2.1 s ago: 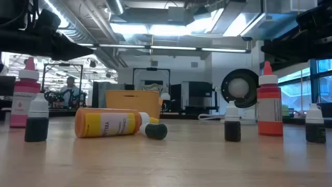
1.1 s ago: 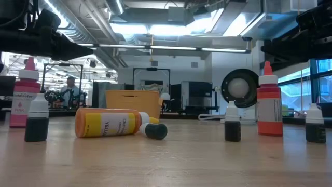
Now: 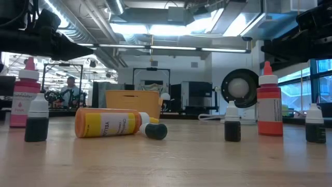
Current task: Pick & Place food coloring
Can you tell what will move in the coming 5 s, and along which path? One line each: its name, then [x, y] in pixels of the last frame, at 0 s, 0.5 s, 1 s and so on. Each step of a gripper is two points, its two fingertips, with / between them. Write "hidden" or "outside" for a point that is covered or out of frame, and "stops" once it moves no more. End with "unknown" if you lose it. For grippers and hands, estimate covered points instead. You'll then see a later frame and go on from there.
robot's left gripper: [94, 53]/[94, 53] [94, 53]/[94, 53] [94, 53]/[94, 53] [94, 53]/[94, 53] [94, 53]/[94, 53] [94, 53]/[94, 53] [94, 53]/[94, 53] [94, 53]/[94, 53] [94, 52]/[94, 52] [93, 30]/[90, 27] [93, 26]/[91, 20]

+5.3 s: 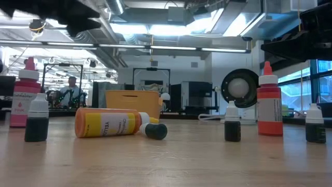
pink food coloring bottle: [25, 98] [25, 98] [26, 98] [26, 98] [26, 98] [28, 98] [30, 99] [44, 94] [103, 70] [137, 70] [133, 93]
robot's left gripper: [103, 27]/[102, 18] [95, 45]/[88, 36] [70, 58]/[57, 50] [47, 77]/[29, 73] [40, 85]/[23, 81] [41, 85]/[23, 81] [43, 85]/[26, 82] [44, 83]/[35, 82] [109, 44]/[110, 43] [131, 66]/[133, 65] [131, 88]/[134, 88]

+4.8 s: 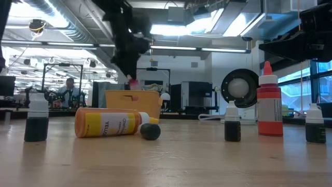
pink food coloring bottle: [134, 90] [132, 98] [129, 105] stops
robot's left gripper: [131, 81]/[134, 81] [127, 95]/[130, 94] [126, 94]/[129, 94] [126, 94]/[129, 94] [131, 86]/[135, 86] [130, 57]/[131, 54] [122, 18]/[120, 12] [73, 6]/outside outside outside outside

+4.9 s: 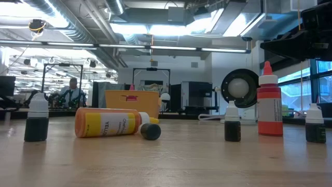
purple food coloring bottle: hidden hidden hidden hidden hidden hidden hidden hidden hidden [63, 56] [132, 60]
robot's left gripper: outside outside outside outside outside outside outside outside outside [73, 34]/[75, 29] [130, 49]/[133, 47]

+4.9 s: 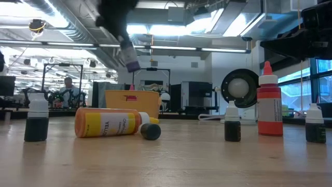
purple food coloring bottle: [129, 54] [147, 85] [144, 100] [143, 104] stops
robot's left gripper: [124, 44]/[127, 41] [144, 71]/[147, 71] [143, 87]/[145, 88] [142, 90]/[145, 92] [142, 90]/[145, 92] [147, 62]/[150, 62] [147, 32]/[147, 28] [135, 35]/[134, 30] stops
robot's right gripper: [264, 45]/[261, 44] [264, 48]/[261, 48] [264, 49]/[261, 49] [264, 49]/[261, 49] [264, 49]/[261, 49] [269, 40]/[265, 41] [274, 20]/[269, 24] [296, 14]/[290, 19] outside outside outside

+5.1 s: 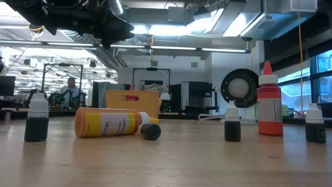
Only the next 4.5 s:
blue food coloring bottle: hidden hidden hidden hidden hidden hidden [252, 46] [190, 68] [180, 100] [179, 107]
robot's right gripper: outside outside outside outside outside outside [240, 31]/[238, 33] [189, 53]/[187, 55] [182, 91]/[181, 91] [181, 94]/[180, 94]

